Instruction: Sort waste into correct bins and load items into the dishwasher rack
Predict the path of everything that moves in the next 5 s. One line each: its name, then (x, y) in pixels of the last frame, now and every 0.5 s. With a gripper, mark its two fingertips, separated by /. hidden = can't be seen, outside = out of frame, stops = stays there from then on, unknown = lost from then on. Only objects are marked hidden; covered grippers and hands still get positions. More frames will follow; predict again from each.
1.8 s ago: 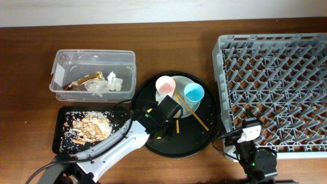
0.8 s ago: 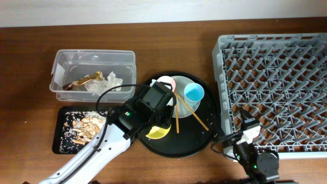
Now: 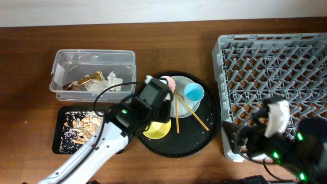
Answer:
pink cup: (166, 87) (166, 87) (166, 87) (166, 87) (164, 86) (163, 85) (166, 91) (171, 102) (178, 107) (184, 109) (185, 104)
robot's left gripper: (154, 105)/(168, 107) (141, 97)/(154, 95) (138, 104)/(151, 103) (151, 89)/(164, 88) (152, 86)/(161, 85) (155, 89)/(158, 88) (154, 80)/(154, 80) (167, 98)/(167, 98) (178, 106)/(178, 106) (180, 107)/(180, 107) (179, 104)/(180, 106)
robot's right gripper: (222, 122)/(248, 114) (213, 125)/(231, 123) (211, 133)/(227, 132) (205, 127)/(220, 125) (205, 127)/(220, 125) (205, 127)/(220, 125) (199, 126)/(217, 121) (191, 127)/(197, 107) (192, 130)/(191, 107) (191, 122)/(191, 107) (190, 115)/(192, 103)

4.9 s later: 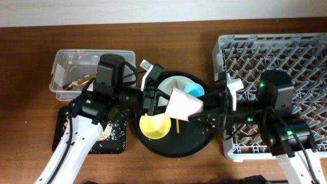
pink cup: (183, 105) (198, 94) (234, 75) (261, 59) (257, 59) (260, 53) (256, 63) (247, 76) (249, 73) stops
robot's left gripper: (179, 104)/(180, 106) (175, 99)/(179, 102) (176, 100)/(183, 106) (176, 100)/(183, 106) (176, 100)/(183, 106) (176, 100)/(183, 106) (176, 100)/(183, 106) (176, 100)/(183, 106) (176, 100)/(183, 106) (175, 94)/(184, 101) (169, 88)/(182, 87)
robot's right gripper: (190, 116)/(192, 103) (208, 96)/(215, 89) (246, 82)/(257, 84) (259, 61)/(271, 66) (254, 63)/(264, 67) (258, 57)/(269, 60) (253, 64)/(264, 68) (246, 68)/(265, 74) (245, 70)/(269, 78) (240, 85)/(264, 95) (240, 85)/(264, 95)

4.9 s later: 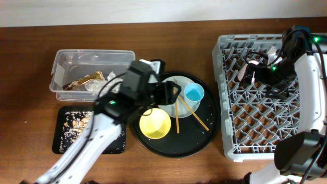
blue cup: (193, 95) (194, 94) (193, 95) (189, 91) (184, 89) (181, 99) (180, 106) (182, 112) (183, 115) (185, 115) (189, 115)
robot's left gripper: (166, 89)/(180, 89) (183, 89)/(193, 89) (184, 96)/(188, 96) (185, 92)/(185, 92) (161, 94)/(161, 94) (162, 98)/(162, 98) (169, 98)/(169, 98) (173, 105)/(173, 105) (175, 103)/(175, 103) (178, 105)/(178, 105) (181, 104)/(181, 104)
robot's right gripper: (240, 85)/(264, 95) (240, 85)/(264, 95) (240, 85)/(264, 95) (240, 85)/(264, 95) (240, 85)/(264, 95) (224, 83)/(240, 91) (192, 99)/(200, 93) (213, 156)/(220, 122) (202, 139)/(208, 114) (200, 134)/(201, 109) (200, 131)/(200, 111)

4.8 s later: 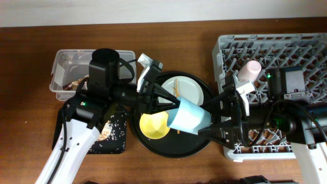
blue cup: (189, 116) (189, 115) (194, 115) (196, 115) (199, 105) (218, 95) (246, 90) (261, 89) (264, 92) (260, 96) (253, 98)
robot's left gripper: (181, 105)/(181, 105) (181, 102)/(181, 102) (182, 101)/(182, 101) (189, 103)/(189, 103) (183, 99)/(184, 102) (163, 97)/(166, 98) (156, 100)/(160, 101) (151, 102)/(156, 103) (149, 105)/(153, 106) stops
robot's right gripper: (200, 132)/(200, 110) (200, 131)/(200, 111) (200, 130)/(200, 111) (200, 128)/(200, 113) (199, 121)/(201, 107) (220, 97)/(232, 96) (246, 93)/(259, 97) (252, 90)/(264, 95) (258, 90)/(270, 94) (256, 95)/(267, 100) (247, 94)/(271, 104)

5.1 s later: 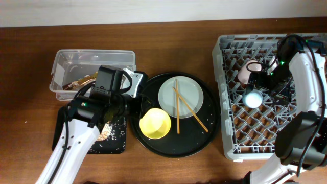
robot's left gripper: (148, 103)/(153, 105) (147, 103)/(152, 104) (147, 103)/(151, 104) (146, 103)/(151, 104) (146, 103)/(151, 104) (146, 104)/(151, 105) (135, 99)/(139, 99) (75, 97)/(107, 91) stops
robot's right gripper: (246, 94)/(271, 104) (256, 99)/(257, 99) (252, 99)/(252, 99) (258, 92)/(259, 92) (255, 97)/(255, 97) (266, 92)/(266, 93) (243, 79)/(248, 80) (191, 93)/(203, 91) (176, 105)/(185, 105) (174, 109)/(182, 109) (177, 107)/(181, 107)

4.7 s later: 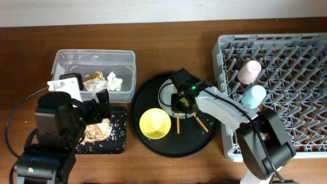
wooden chopstick: (177, 106) (179, 106) (179, 106) (203, 86) (232, 84) (233, 93) (231, 98) stops
wooden chopstick: (190, 109) (190, 109) (190, 109) (190, 109) (190, 109) (190, 109) (190, 109) (190, 109) (190, 109) (191, 109) (198, 103)
robot's right gripper: (177, 107)/(181, 108) (177, 108)/(181, 108) (178, 108)/(178, 108) (201, 88)/(201, 88) (236, 86)/(236, 86) (231, 87)/(240, 87) (218, 89)/(228, 89) (179, 98)/(188, 95) (184, 107)/(193, 103) (188, 109)/(191, 108) (189, 100)/(189, 100)

